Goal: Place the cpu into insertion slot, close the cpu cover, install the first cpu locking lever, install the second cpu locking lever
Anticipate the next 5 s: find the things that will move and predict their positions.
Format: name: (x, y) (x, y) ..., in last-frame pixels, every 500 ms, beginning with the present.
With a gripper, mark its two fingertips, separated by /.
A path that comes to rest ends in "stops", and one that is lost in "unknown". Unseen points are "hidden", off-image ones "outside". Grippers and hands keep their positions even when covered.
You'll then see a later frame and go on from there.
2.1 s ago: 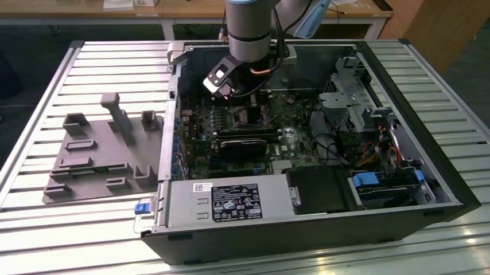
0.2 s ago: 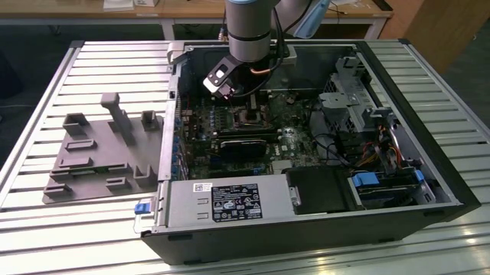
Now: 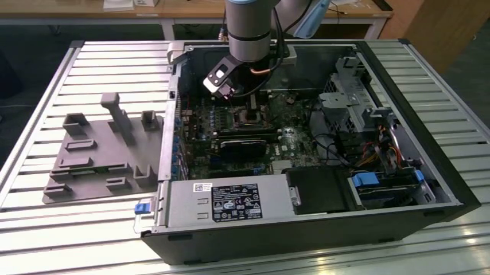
gripper: (251, 120)/(251, 120) (251, 120)/(251, 120) (251, 119)/(251, 119) (251, 119)/(251, 119) (251, 119)/(251, 119) (251, 119)/(251, 119) (251, 119)/(251, 119) (251, 117)/(251, 117) (251, 114)/(251, 114) (252, 111)/(252, 111) (252, 107)/(252, 107)

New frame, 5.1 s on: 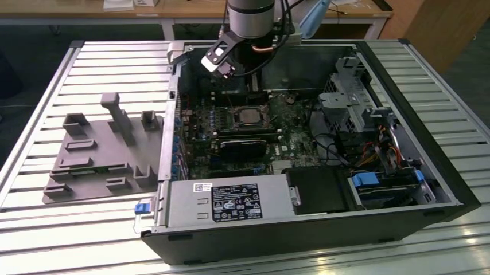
gripper: (252, 107)/(252, 106) (253, 105)/(253, 105) (253, 104)/(253, 104) (253, 104)/(253, 104) (253, 103)/(253, 103) (253, 102)/(253, 102) (258, 101)/(258, 101) (264, 101)/(264, 101) (270, 101)/(270, 101) (276, 101)/(276, 101) (282, 100)/(282, 100)

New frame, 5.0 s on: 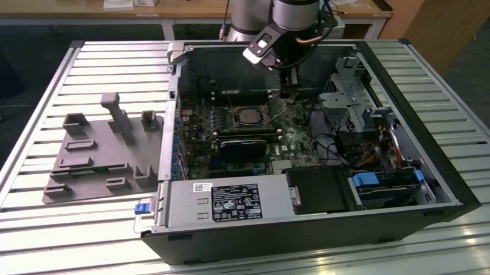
gripper: (282, 100)/(282, 100) (289, 100)/(289, 100) (294, 100)/(294, 100) (294, 102)/(294, 102) (293, 105)/(293, 105) (293, 105)/(293, 105) (291, 106)/(291, 106) (284, 106)/(284, 106) (284, 106)/(284, 106) (279, 107)/(279, 107) (272, 107)/(272, 107)

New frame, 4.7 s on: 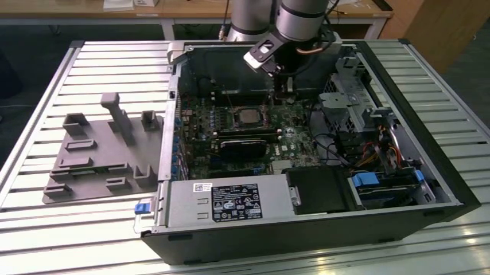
metal cpu locking lever: (270, 112) (268, 112) (266, 112) (265, 112) (263, 113) (262, 113) stops
gripper: (276, 107)/(276, 107) (269, 107)/(269, 107) (266, 107)/(266, 107) (265, 108)/(265, 107) (264, 108)/(264, 108) (260, 109)/(260, 109) (257, 110)/(256, 110) stops

